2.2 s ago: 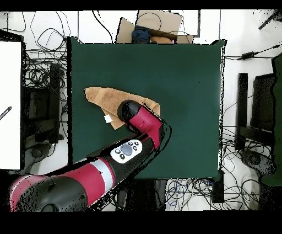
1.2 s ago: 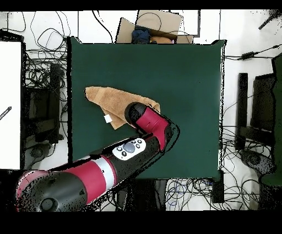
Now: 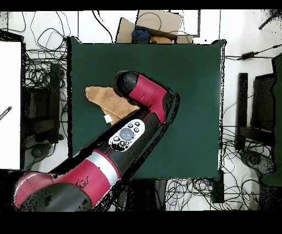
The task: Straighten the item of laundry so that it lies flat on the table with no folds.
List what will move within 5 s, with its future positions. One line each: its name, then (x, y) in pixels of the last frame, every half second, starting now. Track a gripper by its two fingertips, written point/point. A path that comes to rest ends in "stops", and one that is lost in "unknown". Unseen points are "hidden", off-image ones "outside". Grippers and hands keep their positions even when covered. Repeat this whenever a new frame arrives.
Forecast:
gripper: (150, 91)/(159, 92) (146, 77)/(155, 77) (143, 78)/(152, 77) (147, 81)/(155, 80) (150, 78)/(159, 78) (144, 77)/(153, 76) (138, 74)/(147, 73) (137, 76)/(146, 75) (134, 82)/(143, 81) (129, 91)/(139, 90) (128, 96)/(138, 95)

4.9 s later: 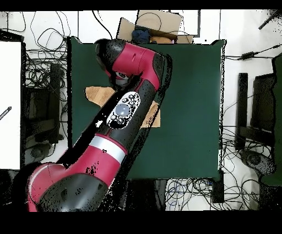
gripper: (128, 94)/(137, 93) (130, 102)/(139, 102) (131, 109)/(140, 110) (135, 110)/(144, 111) (134, 109)/(143, 110) (131, 113)/(139, 114) (144, 117)/(153, 119) (150, 115)/(159, 119) (143, 114)/(151, 118) (137, 114)/(145, 118) (135, 114)/(142, 118)

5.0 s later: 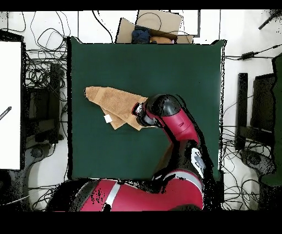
gripper: (135, 114)/(142, 118) (134, 115)/(141, 119) (134, 117)/(141, 120) (134, 117)/(141, 120) (134, 117)/(141, 120) (135, 117)/(142, 120) (136, 119)/(143, 121) (138, 121)/(146, 123) (138, 124)/(146, 126) stops

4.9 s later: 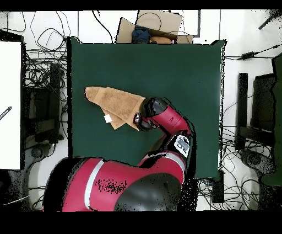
tan towel: (126, 108) (126, 108) (126, 108) (126, 108) (126, 108) (126, 108) (126, 108) (126, 107) (125, 106) (125, 103) (125, 101)
gripper: (138, 125)/(145, 127) (134, 121)/(141, 125) (128, 122)/(136, 125) (127, 125)/(134, 128) (130, 126)/(137, 130) (132, 127)/(139, 131) (132, 128)/(139, 131) (131, 127)/(138, 130) (128, 123)/(135, 126) (130, 117)/(137, 121) (129, 114)/(136, 117)

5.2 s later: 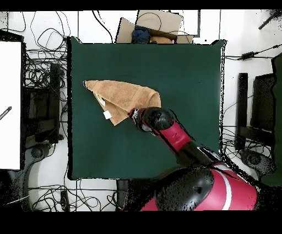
tan towel: (125, 101) (124, 99) (123, 98) (123, 98) (123, 98) (121, 97) (119, 95) stops
gripper: (129, 114)/(136, 116) (127, 112)/(134, 115) (126, 113)/(133, 115) (127, 112)/(134, 114) (127, 112)/(134, 114) (123, 111)/(131, 114) (120, 112)/(127, 114) (120, 111)/(128, 112) (121, 108)/(129, 111) stops

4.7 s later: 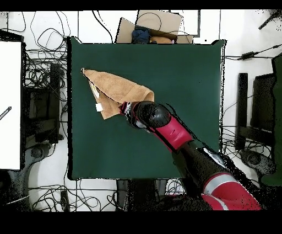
gripper: (121, 107)/(129, 110) (121, 108)/(129, 110) (122, 108)/(129, 110) (120, 105)/(127, 108) (122, 97)/(129, 100) (120, 95)/(128, 98) (120, 96)/(127, 99) (120, 96)/(127, 99) (118, 94)/(126, 97) (119, 94)/(126, 96) (119, 90)/(127, 93)

